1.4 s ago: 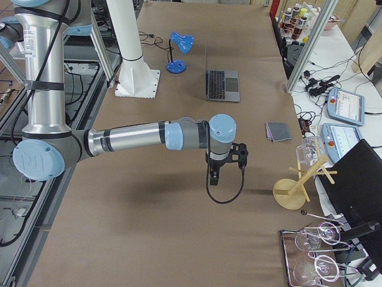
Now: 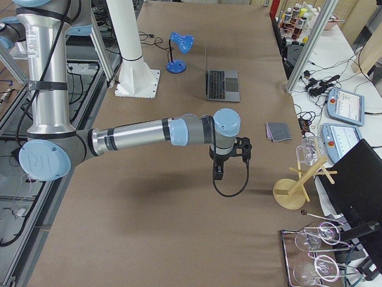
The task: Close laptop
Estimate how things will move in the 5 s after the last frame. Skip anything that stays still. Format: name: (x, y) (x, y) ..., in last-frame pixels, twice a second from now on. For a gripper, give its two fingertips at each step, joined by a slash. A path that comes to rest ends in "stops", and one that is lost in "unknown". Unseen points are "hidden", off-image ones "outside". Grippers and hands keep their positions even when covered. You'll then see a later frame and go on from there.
right gripper: (216, 179)/(221, 179) (220, 159)/(224, 159) (224, 138)/(228, 138) (225, 119)/(228, 119) (213, 104)/(217, 104) (202, 88)/(205, 88) (195, 82)/(199, 82) (191, 81)/(194, 81) (188, 80)/(191, 80) (193, 78)/(197, 78) (200, 78)/(203, 78)
left gripper: outside outside outside (226, 7)/(228, 7) (219, 17)/(222, 17) (213, 27)/(215, 27) (207, 35)/(209, 35) (201, 43)/(204, 43) (196, 49)/(199, 49) (196, 53)/(198, 53) (203, 54)/(206, 54)

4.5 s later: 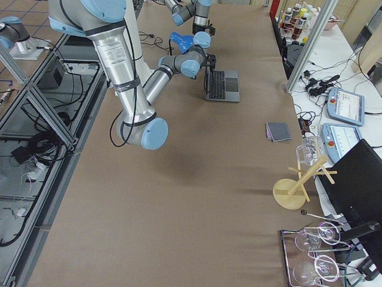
right gripper: (193, 78)/(196, 78) (200, 78)/(203, 78) (206, 77)/(210, 77) (213, 76)/(217, 76) (224, 81)/(228, 81) (230, 85)/(233, 85) (233, 89)/(236, 89) (234, 91)/(238, 91) (236, 89)/(240, 89) (238, 100)/(242, 100) (240, 121)/(245, 120)
left gripper: (196, 53)/(198, 53) (203, 54)/(205, 54) (210, 55)/(212, 55) (217, 56)/(220, 56) (222, 59)/(224, 59) (227, 64)/(229, 64) (230, 69)/(232, 69) (231, 71)/(233, 71) (231, 68)/(234, 68) (230, 54)/(232, 54) (226, 33)/(229, 33)

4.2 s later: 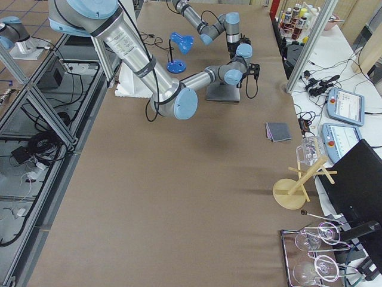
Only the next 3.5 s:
right gripper: (237, 88)/(241, 88) (239, 109)/(243, 108) (240, 130)/(246, 128) (239, 151)/(245, 149) (224, 173)/(230, 172) (212, 190)/(217, 191) (207, 195)/(213, 196) (203, 200)/(208, 202)
left gripper: (232, 66)/(234, 66) (228, 45)/(231, 45) (225, 24)/(227, 24) (222, 7)/(224, 7) outside outside outside outside

